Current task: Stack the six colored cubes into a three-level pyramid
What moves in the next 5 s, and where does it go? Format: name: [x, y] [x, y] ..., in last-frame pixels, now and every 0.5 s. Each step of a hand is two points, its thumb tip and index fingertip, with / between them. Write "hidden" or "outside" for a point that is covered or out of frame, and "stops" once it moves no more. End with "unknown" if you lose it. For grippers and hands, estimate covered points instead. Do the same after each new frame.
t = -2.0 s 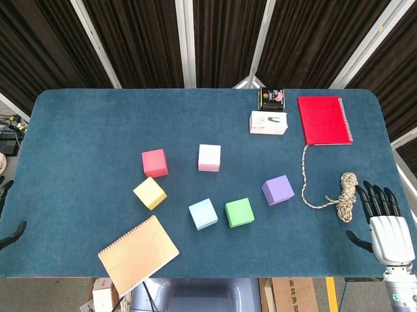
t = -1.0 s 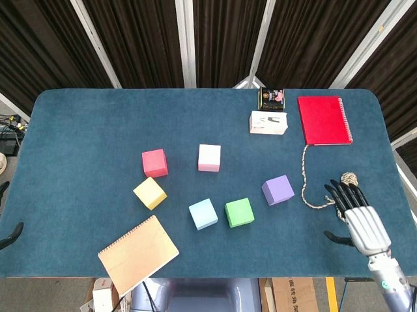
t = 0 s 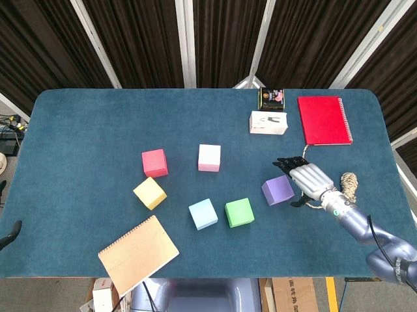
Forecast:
purple cube: [278, 190] [278, 190] [278, 190] [278, 190] [278, 188] [273, 175] [259, 158] [246, 158] [238, 159] [233, 159] [231, 159]
left hand: [20, 221]/[6, 181] [22, 221]/[8, 181] [23, 221]/[10, 181] [24, 221]/[11, 181] [24, 221]/[11, 181] [18, 218]/[4, 179] [12, 216]/[0, 177] [8, 215]/[0, 176] [7, 214]/[0, 175] stops
right hand: [291, 204]/[273, 163] [287, 203]/[270, 168] [286, 204]/[272, 173] [284, 203]/[271, 175] [284, 199]/[272, 173] [277, 185]/[270, 160] [259, 168]/[261, 142] [246, 169]/[247, 143] [238, 169]/[238, 144] [234, 170]/[235, 144] [231, 169]/[231, 144]

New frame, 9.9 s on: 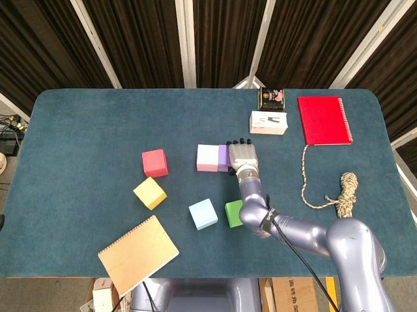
left hand: [3, 214]/[0, 175] [3, 214]/[0, 175] [3, 215]/[0, 175] [4, 215]/[0, 176] [6, 216]/[0, 176] [20, 217]/[5, 176] [47, 212]/[34, 168] [78, 191]/[71, 148] [112, 177]/[110, 138] [141, 176]/[141, 139] [149, 175]/[150, 140]
right hand: [229, 171]/[227, 144] [229, 172]/[227, 144] [230, 176]/[225, 141] [235, 175]/[231, 139] [264, 170]/[265, 129] [307, 180]/[316, 136] [325, 218]/[335, 177] [321, 224]/[327, 183] [320, 226]/[326, 185] [322, 224]/[330, 184] [323, 223]/[332, 183]

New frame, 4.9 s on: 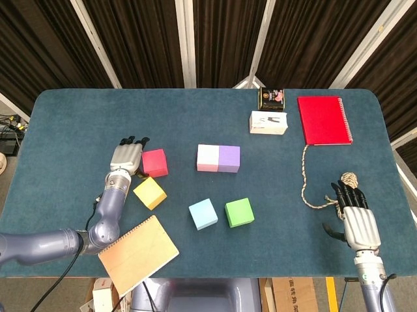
red cube: [154, 163] [154, 163] [154, 163] [156, 159] [161, 154] [171, 150] [179, 152] [182, 154] [184, 155] stops
left hand: [149, 175]/[149, 139] [150, 174]/[151, 142] [151, 174]/[152, 147] [152, 169]/[154, 143] [155, 163]/[159, 138] [164, 159]/[172, 134] [172, 160]/[180, 136] [175, 162]/[182, 138] [178, 162]/[185, 139] stops
right hand: [323, 224]/[332, 183] [324, 223]/[334, 183] [325, 222]/[335, 182] [326, 222]/[336, 182] [326, 221]/[336, 182] [329, 219]/[341, 181] [332, 218]/[345, 180] stops

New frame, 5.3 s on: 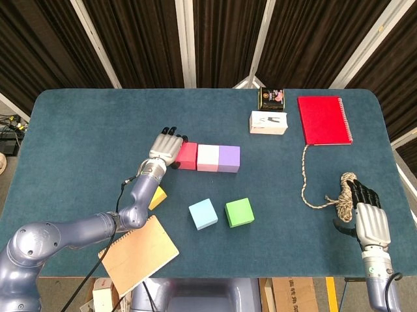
left hand: [180, 164]/[188, 140] [181, 164]/[188, 140] [181, 164]/[189, 141] [180, 165]/[189, 140] [179, 167]/[190, 138] [170, 165]/[181, 134] [158, 166]/[168, 136] [156, 172]/[166, 144] [163, 176]/[173, 147] [166, 178]/[176, 150] [162, 174]/[171, 148]

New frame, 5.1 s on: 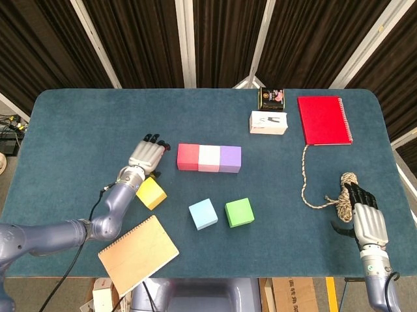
left hand: [160, 173]/[170, 148] [140, 164]/[148, 132] [89, 172]/[92, 135] [59, 187]/[49, 146] [51, 199]/[36, 160] stops
right hand: [331, 222]/[344, 183] [328, 222]/[339, 183] [306, 219]/[308, 178] [282, 232]/[270, 193] [272, 232]/[257, 194] [260, 229]/[244, 193] [254, 226]/[238, 195] [252, 225]/[236, 198] [251, 226]/[235, 199] [250, 227]/[233, 200] [248, 227]/[231, 200]

